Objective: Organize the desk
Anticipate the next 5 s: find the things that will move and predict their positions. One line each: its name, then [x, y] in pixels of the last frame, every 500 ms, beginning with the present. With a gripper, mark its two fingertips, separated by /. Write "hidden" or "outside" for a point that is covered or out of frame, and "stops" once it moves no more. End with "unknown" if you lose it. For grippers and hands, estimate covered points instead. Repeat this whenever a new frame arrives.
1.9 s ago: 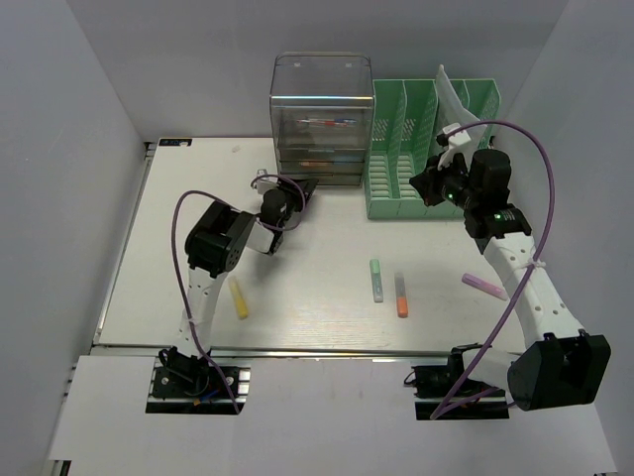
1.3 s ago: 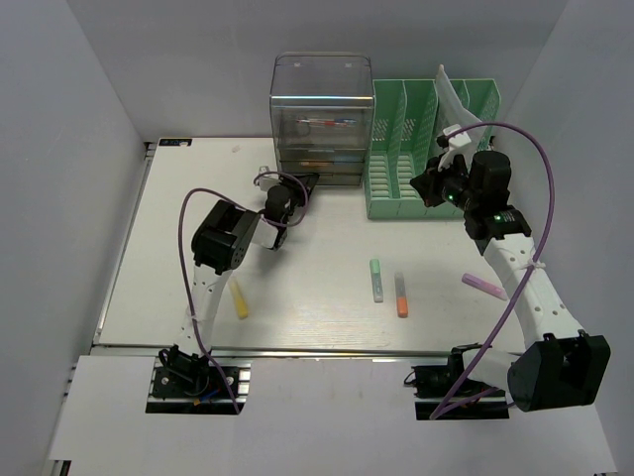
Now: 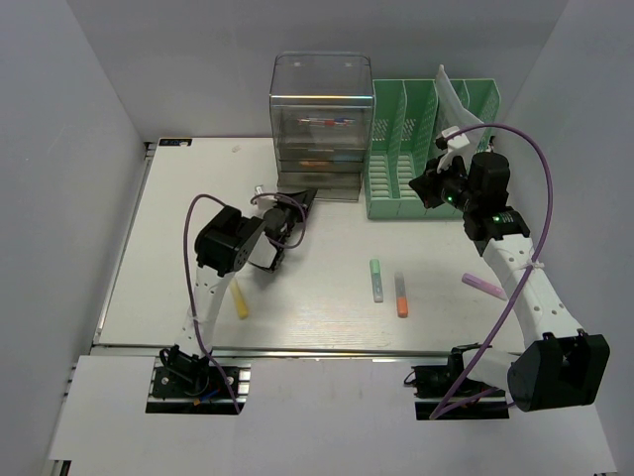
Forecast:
orange highlighter: [401, 295] [401, 295] [401, 295] [401, 295] [401, 295] [401, 295] [404, 294] [404, 273] [384, 201] hidden hidden
robot's left gripper: [314, 190]/[315, 188] [314, 197]/[316, 189] [313, 205]/[318, 189] [278, 190]/[295, 177] [217, 224]/[249, 217] [205, 231]/[239, 225] [203, 231]/[238, 225] [204, 232]/[238, 226] [206, 235]/[240, 229] [205, 239]/[239, 232] [209, 243]/[243, 237]
robot's right gripper: [412, 181]/[412, 181] [411, 182]/[411, 182] [399, 190]/[417, 180] [404, 218]/[411, 214] [400, 274]/[414, 267] [395, 293]/[411, 286] [395, 292]/[408, 285] [402, 286]/[409, 282] [363, 183]/[368, 176] [330, 171]/[332, 163] [323, 170]/[324, 160]

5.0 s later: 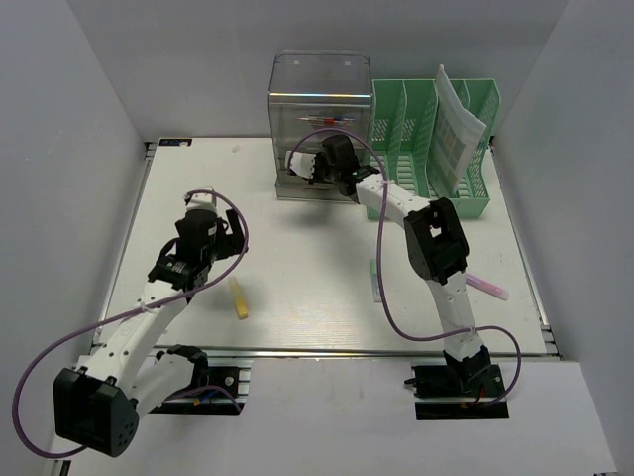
yellow highlighter: [238, 297] [238, 297] [238, 297] [238, 298] [237, 298] [261, 253] [299, 179] [313, 166] [311, 176] hidden hidden
robot's left gripper: [208, 242]/[242, 235] [211, 261]/[244, 250] [214, 281]/[246, 270] [227, 297]/[246, 291] [230, 299]/[240, 295] [264, 244]/[272, 240] [304, 178]/[309, 171] [309, 166]/[311, 158] [309, 177]/[310, 168] [309, 182]/[311, 166] [310, 181]/[316, 172]
robot's right gripper: [323, 170]/[324, 161] [322, 173]/[325, 159] [335, 173]/[339, 166] [369, 193]/[373, 189] [379, 204]/[383, 200] [389, 207]/[390, 207] [396, 206]/[397, 205] [398, 205]/[398, 205] [399, 204]/[399, 204] [400, 207]/[400, 207] [384, 227]/[398, 217]

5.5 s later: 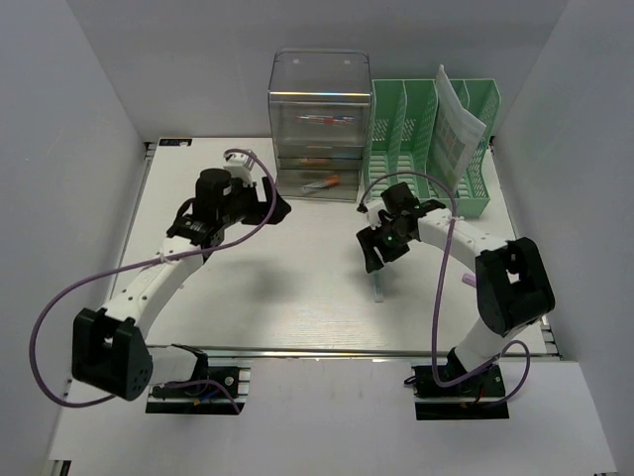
green highlighter: [376, 281] [376, 281] [378, 272] [362, 221] hidden hidden [329, 193] stops
robot's left gripper: [261, 205]/[289, 207] [246, 209]/[277, 211] [244, 208]/[275, 210] [244, 208]/[275, 209] [240, 209]/[272, 210] [239, 209]/[271, 210] [239, 209]/[271, 210] [258, 209]/[260, 209] [252, 208]/[275, 211] [253, 209]/[276, 212] [255, 218]/[278, 221]
robot's right gripper: [369, 270]/[385, 260] [369, 282]/[385, 272] [376, 276]/[383, 272] [360, 232]/[364, 226] [328, 181]/[330, 173] [322, 173]/[322, 165] [324, 181]/[326, 167] [374, 154]/[374, 154] [466, 246]/[493, 227] [479, 283]/[494, 265] [484, 278]/[498, 258]

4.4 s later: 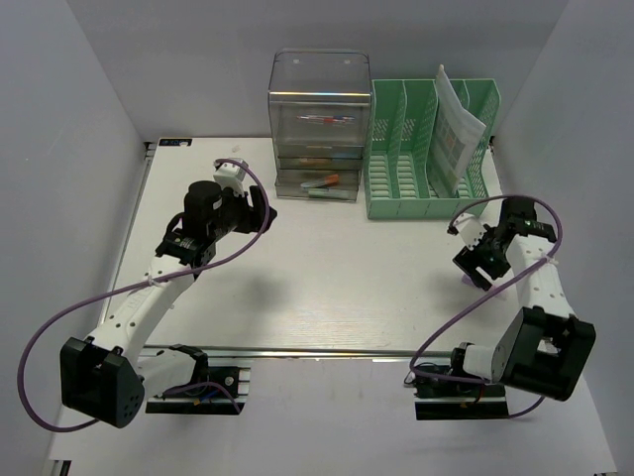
pink highlighter: [485, 287] [485, 287] [485, 287] [486, 284] [479, 279] [421, 227] hidden hidden hidden hidden hidden
robot's right gripper: [477, 284]/[495, 263] [481, 280]/[497, 259] [483, 285]/[492, 271] [481, 292]/[490, 279] [486, 290]/[490, 285] [419, 230]/[421, 222] [330, 190]/[331, 183] [329, 173]/[329, 166] [331, 180]/[332, 165] [327, 178]/[327, 178] [322, 205]/[322, 205]

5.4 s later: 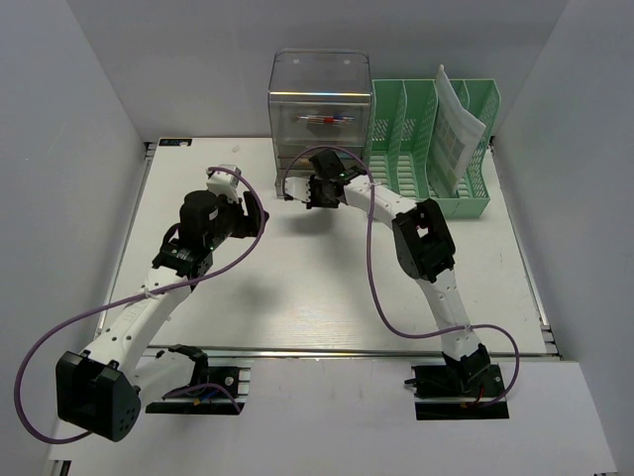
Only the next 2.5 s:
clear plastic drawer: [317, 183] [319, 179] [319, 170] stops
robot's right gripper: [325, 200]/[325, 200] [331, 193]/[331, 193] [333, 182]/[333, 182] [333, 181]/[333, 181] [332, 195]/[334, 185] [365, 205]/[386, 181]

